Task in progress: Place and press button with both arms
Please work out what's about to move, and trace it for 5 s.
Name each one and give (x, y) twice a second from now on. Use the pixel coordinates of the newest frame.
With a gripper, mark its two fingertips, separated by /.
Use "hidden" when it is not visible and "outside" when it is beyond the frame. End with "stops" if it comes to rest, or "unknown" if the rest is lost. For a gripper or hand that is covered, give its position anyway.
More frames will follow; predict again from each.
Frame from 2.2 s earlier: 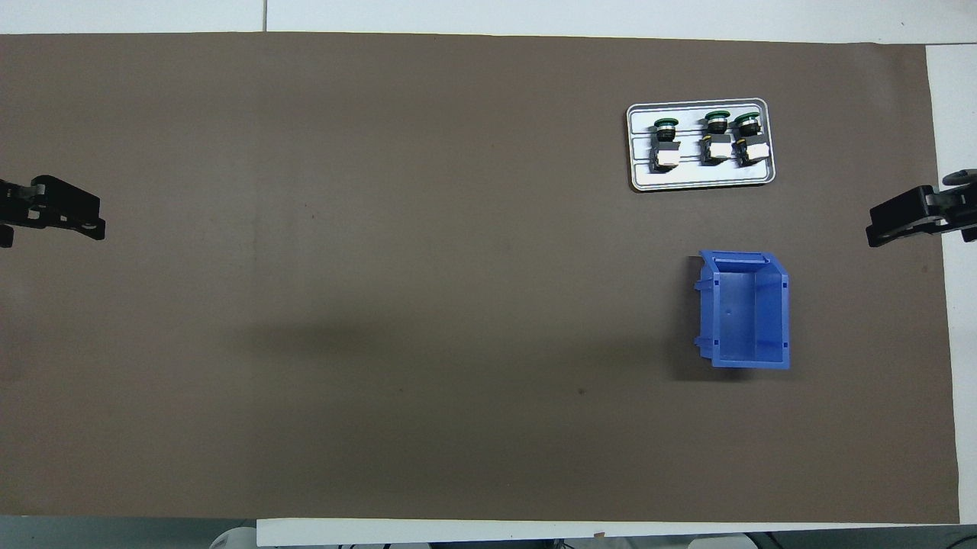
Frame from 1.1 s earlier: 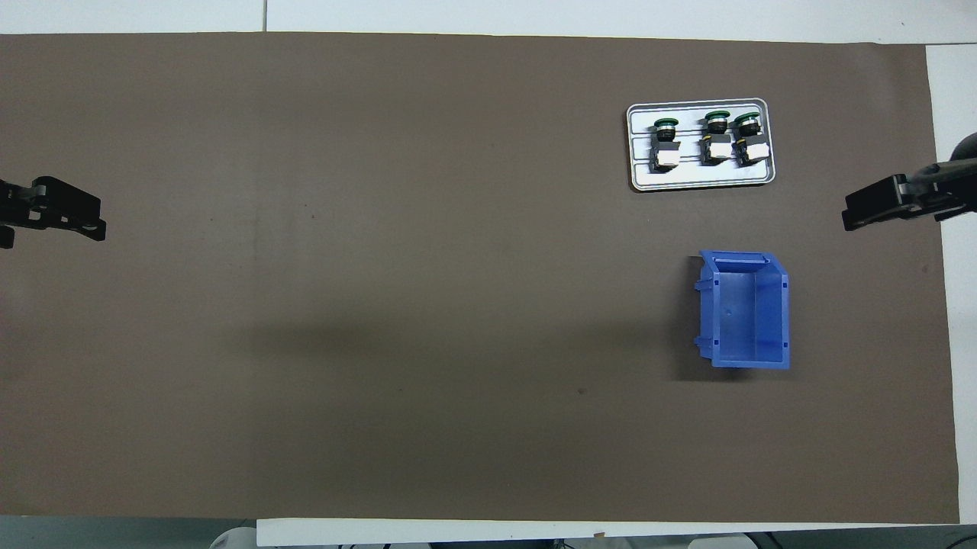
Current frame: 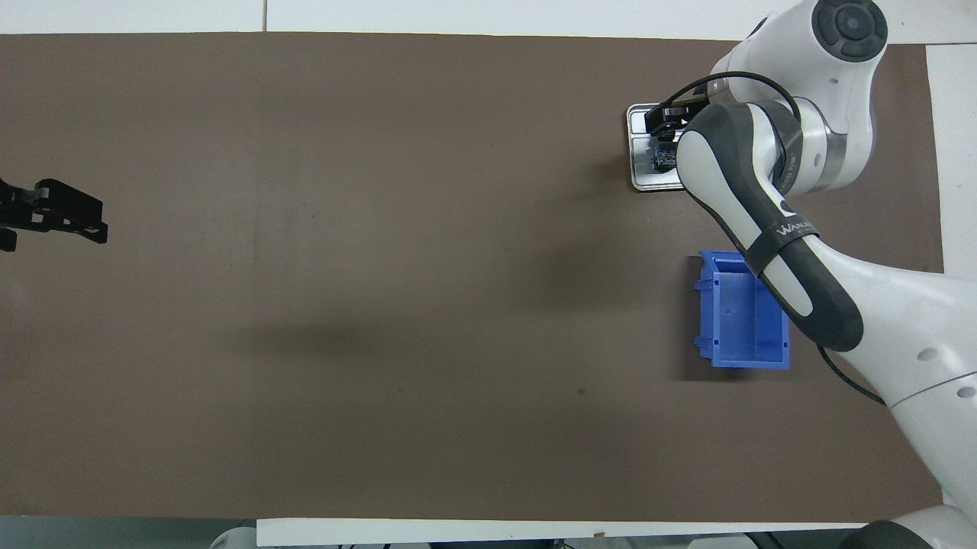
green push button: (666, 145) hidden hidden hidden hidden hidden hidden hidden hidden hidden (444, 271)
robot's right gripper: (705, 123)/(653, 130) (687, 132)/(644, 138) (689, 143)/(650, 148) (680, 146)/(656, 150) (708, 153)/(681, 155) (585, 223)/(557, 213) (492, 268)/(478, 243) (443, 269)/(441, 243) (441, 280)/(440, 256) (438, 288)/(434, 249) (576, 238)/(543, 179)

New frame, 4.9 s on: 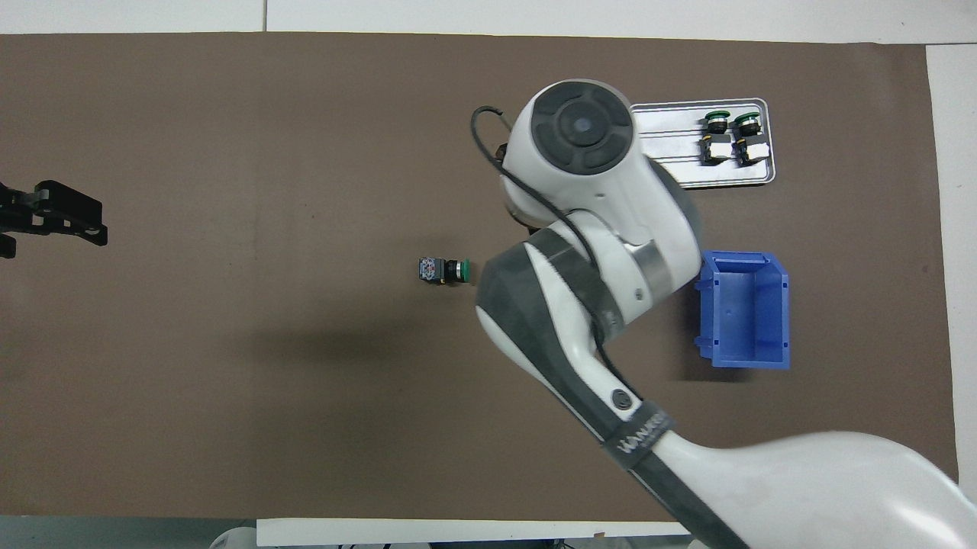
robot's left gripper: (95, 236)/(8, 248) (95, 236)/(8, 249) (115, 234)/(30, 262) (209, 244)/(141, 290) (308, 232)/(266, 289) (393, 231)/(373, 288) (435, 234)/(427, 288) (453, 236)/(447, 288) (453, 246)/(449, 278) (453, 251)/(450, 276) (453, 252)/(451, 270)
robot's right gripper: (540, 244)/(514, 184) (752, 229)/(685, 180) (945, 226)/(852, 210) (965, 244)/(877, 238) (973, 232)/(886, 232) stops

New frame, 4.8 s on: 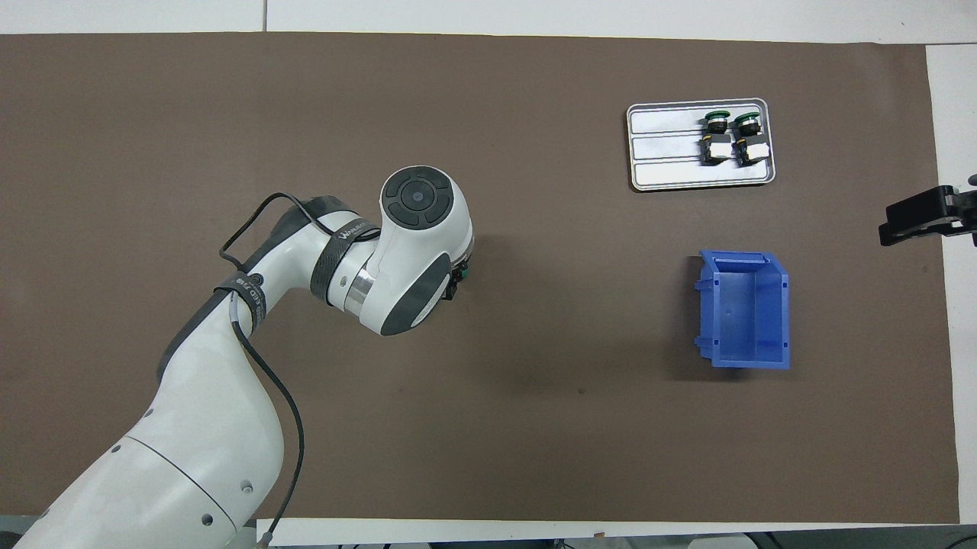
green push button: (444, 271) (436, 239) (447, 212) (457, 195) (452, 199) (439, 213) (426, 227) (426, 239) (431, 248) (439, 255) (437, 255)
robot's left gripper: (453, 254)/(451, 272) (442, 230)/(440, 249) (447, 196)/(449, 216) (461, 182)/(465, 202) (469, 204)/(471, 225) (470, 223)/(469, 244) (427, 214)/(429, 234) (425, 223)/(428, 243) (432, 228)/(436, 247) (442, 238)/(445, 258) (442, 240)/(445, 262)

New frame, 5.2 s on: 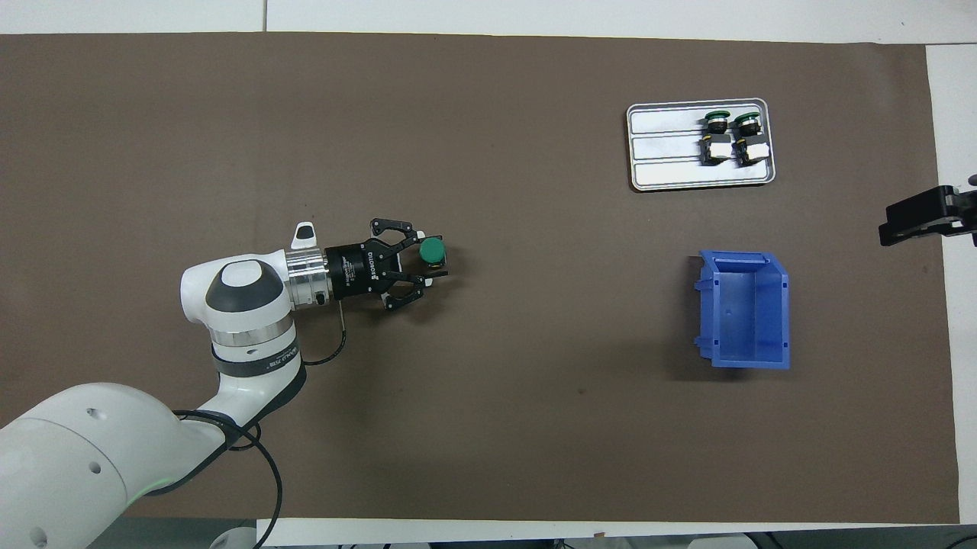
robot's left gripper: (437, 236)/(442, 267) (425, 221)/(435, 269) (413, 214)/(422, 269) (393, 216)/(394, 273) (364, 186)/(371, 243) (406, 216)/(394, 252) (414, 233)/(401, 247) (408, 237)/(407, 238) (417, 233)/(417, 234) (425, 239)/(425, 240) (430, 243)/(430, 243)

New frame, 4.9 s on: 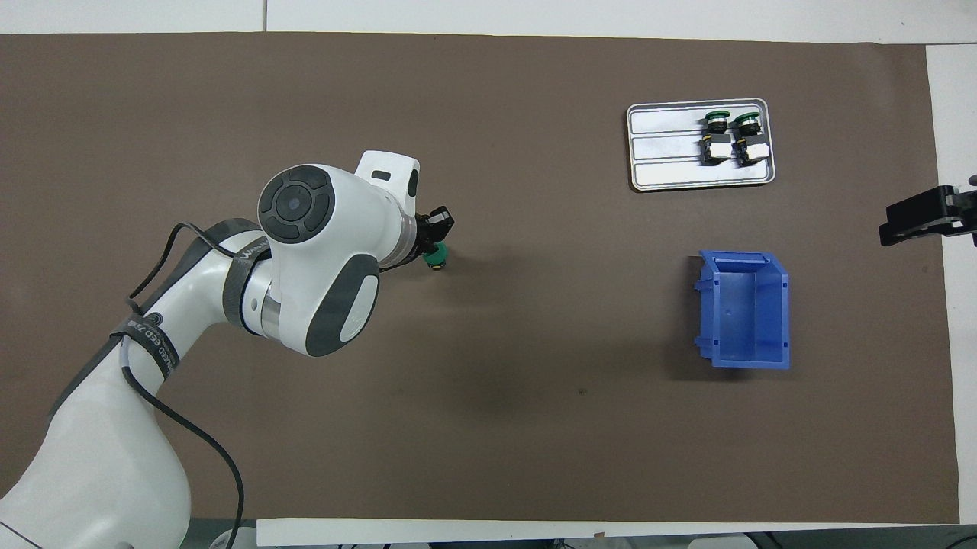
robot's left gripper: (430, 243)/(429, 243) (428, 245)/(428, 245) (427, 240)/(424, 243) (400, 215)/(387, 225) (336, 190)/(286, 229) (195, 209)/(132, 237) (76, 231)/outside (37, 230)/outside (42, 226)/outside (52, 221)/outside (54, 221)/outside
robot's right gripper: (975, 236)/(888, 235) (975, 236)/(888, 235) (975, 236)/(888, 235) (975, 236)/(888, 235) (975, 236)/(888, 236) (880, 231)/(798, 233) (580, 230)/(509, 223) (460, 254)/(401, 252) (454, 258)/(413, 260) (448, 254)/(427, 255) (648, 209)/(624, 212)

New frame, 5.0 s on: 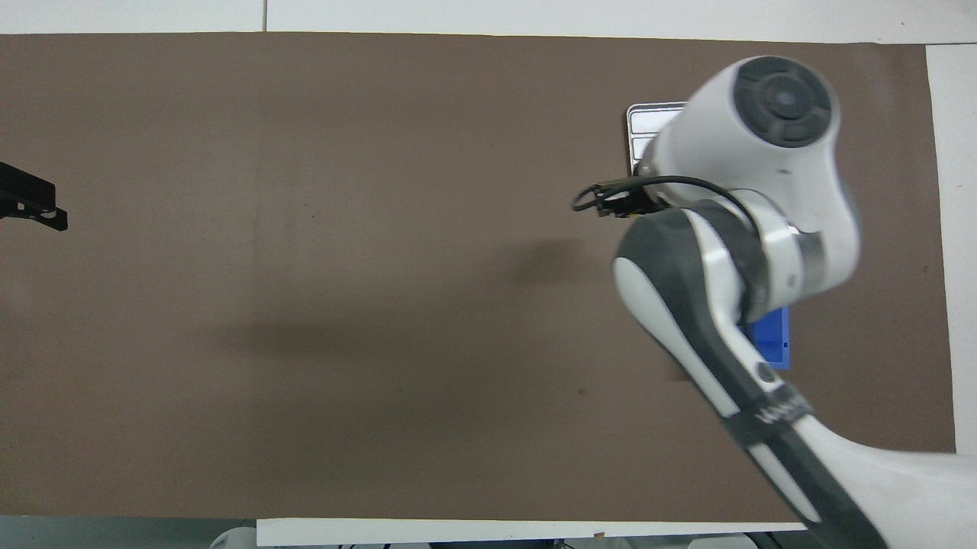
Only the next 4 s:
green push button: hidden (789, 270) (769, 279) (753, 287) (747, 292) (744, 293) (743, 295) stops
robot's right gripper: (638, 208)/(615, 211) (797, 271)/(775, 274) (769, 289)/(748, 292) (755, 295)/(736, 302) (752, 297)/(734, 305) (748, 296)/(732, 307) (751, 295)/(730, 309) (773, 283)/(732, 310) (867, 237)/(803, 264)

